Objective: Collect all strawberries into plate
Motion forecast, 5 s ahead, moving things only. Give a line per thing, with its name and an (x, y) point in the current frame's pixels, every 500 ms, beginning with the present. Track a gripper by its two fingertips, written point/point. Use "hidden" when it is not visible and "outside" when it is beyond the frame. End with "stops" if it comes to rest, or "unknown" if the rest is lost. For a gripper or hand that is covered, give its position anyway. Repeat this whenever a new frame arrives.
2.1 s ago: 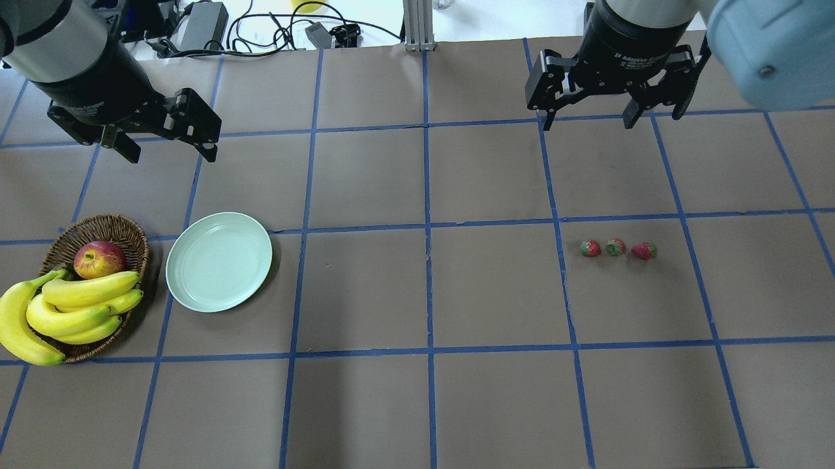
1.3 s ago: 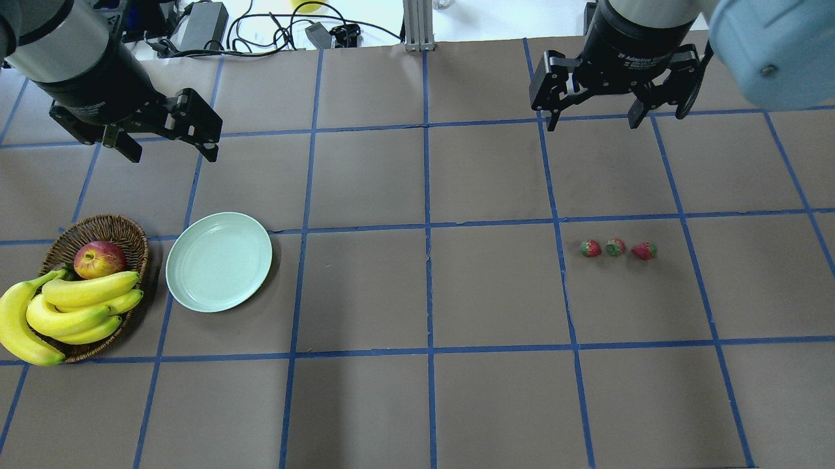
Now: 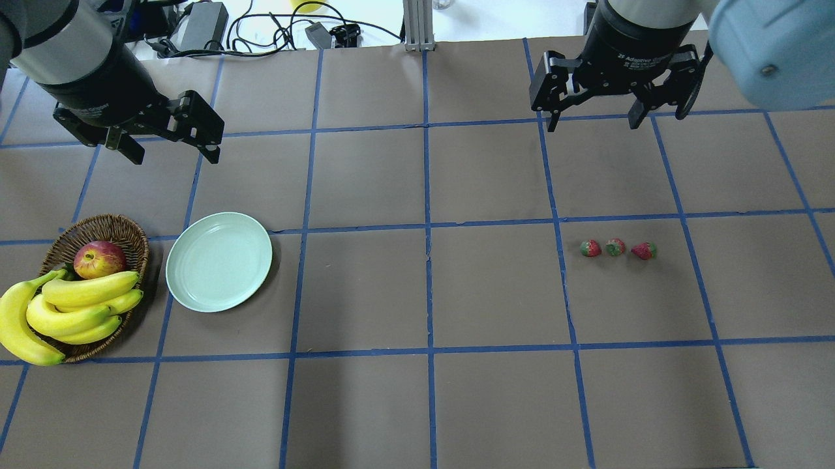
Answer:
robot's right gripper: (553, 126)/(628, 124) (552, 127)/(628, 124) (552, 127)/(627, 124) (552, 134)/(626, 131) (560, 166)/(627, 162) (586, 208)/(642, 207) (573, 241)/(620, 233) (567, 257)/(592, 223) (576, 271)/(576, 229) (593, 274)/(582, 232) (588, 261)/(583, 239)

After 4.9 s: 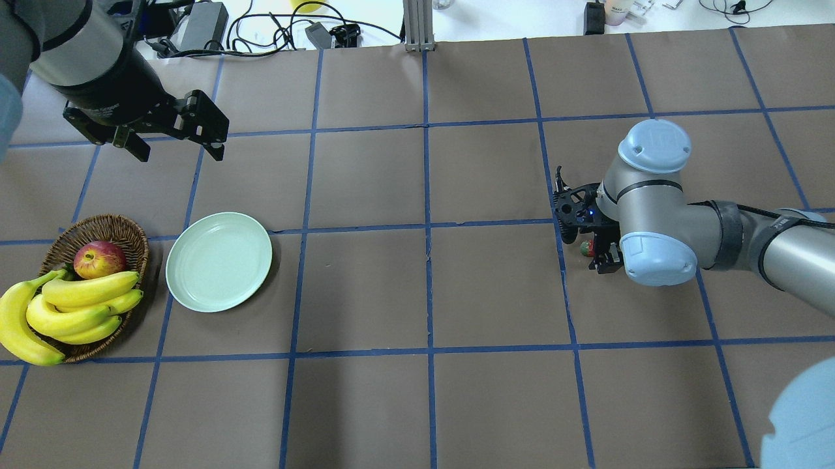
red strawberry: (590, 248) hidden hidden hidden (411, 244) stops
strawberry with green top: hidden hidden (614, 248) hidden (614, 248) (614, 248) (614, 248) (614, 248) (614, 244) (603, 237) (545, 243)
robot's left gripper: (151, 157)/(219, 155) (151, 157)/(219, 155) (150, 157)/(218, 154) (149, 156)/(217, 154) (150, 157)/(217, 155) (162, 160)/(229, 153) (253, 170)/(313, 150) (347, 216)/(392, 187) (379, 248)/(413, 216) (396, 256)/(420, 233) (406, 249)/(420, 236)
robot's right gripper: (590, 265)/(582, 237) (542, 245)/(540, 230) (451, 243)/(451, 228) (402, 259)/(403, 244) (436, 251)/(443, 213) (544, 235)/(547, 194) (620, 240)/(606, 200) (618, 266)/(604, 226) (616, 266)/(605, 236) (606, 249)/(602, 234) (544, 256)/(543, 240)

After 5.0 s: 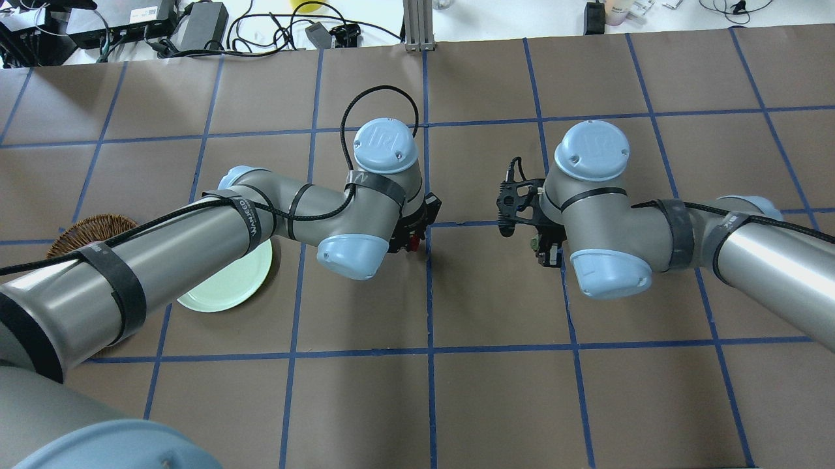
red strawberry: (411, 241) (356, 219) (281, 223) (216, 242) (205, 254) (198, 266) (192, 277) stops
strawberry with green top: (540, 244) hidden hidden (363, 262) (363, 262) (363, 262) (363, 262) (363, 262) (363, 262) (355, 252) (318, 227)
robot's left gripper: (405, 246)/(419, 234) (353, 221)/(367, 213) (264, 221)/(280, 216) (210, 244)/(225, 241) (195, 245)/(227, 241) (226, 225)/(273, 217) (309, 240)/(355, 226) (339, 258)/(379, 249) (348, 262)/(375, 259) (351, 253)/(366, 252) (269, 203)/(285, 203)
robot's right gripper: (538, 258)/(538, 243) (460, 288)/(468, 274) (383, 283)/(395, 271) (368, 281)/(389, 260) (441, 250)/(468, 214) (546, 239)/(562, 200) (619, 245)/(640, 211) (622, 258)/(654, 234) (627, 265)/(660, 246) (636, 262)/(649, 254) (628, 250)/(642, 243)

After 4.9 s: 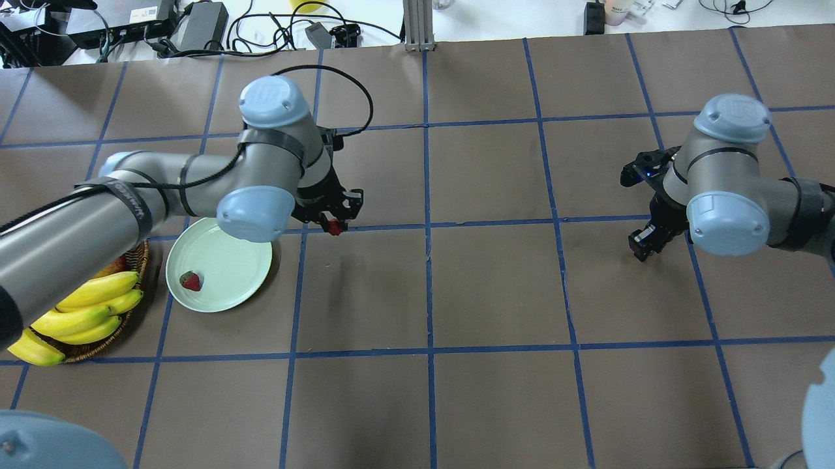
strawberry with green top: (335, 227) (250, 230) (218, 246) (212, 238) (211, 232) (211, 232) hidden hidden (211, 232) stops
red strawberry: hidden hidden (438, 277) (397, 294) (386, 306) stops
robot's left gripper: (291, 209)/(307, 208) (215, 224)/(231, 224) (212, 246)/(232, 245) (193, 229)/(236, 227) (195, 205)/(236, 205) (229, 202)/(270, 200) (328, 238)/(370, 232) (352, 290)/(391, 284) (361, 303)/(400, 298) (372, 300)/(393, 298) (376, 300)/(391, 298)
robot's right gripper: (633, 253)/(647, 246) (550, 246)/(566, 242) (422, 287)/(439, 285) (370, 308)/(387, 307) (371, 299)/(406, 295) (427, 252)/(476, 249) (517, 216)/(578, 202) (537, 143)/(610, 129) (572, 108)/(650, 105) (575, 103)/(653, 109) (572, 111)/(647, 109)

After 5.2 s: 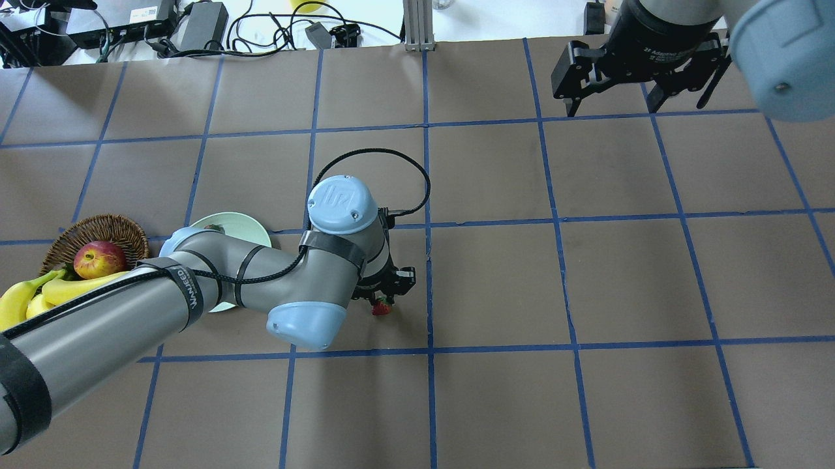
red strawberry: (381, 306) (380, 305) (379, 303) (341, 285) (263, 248) (201, 239) (206, 250) (201, 262) stops
robot's left gripper: (376, 300)/(391, 299) (377, 299)/(392, 298) (375, 297)/(390, 296) (364, 286)/(380, 286) (280, 236)/(296, 237) (198, 231)/(213, 233) (204, 242)/(219, 244) (180, 229)/(223, 233) (187, 206)/(241, 206) (198, 181)/(262, 181) (193, 154)/(259, 154)

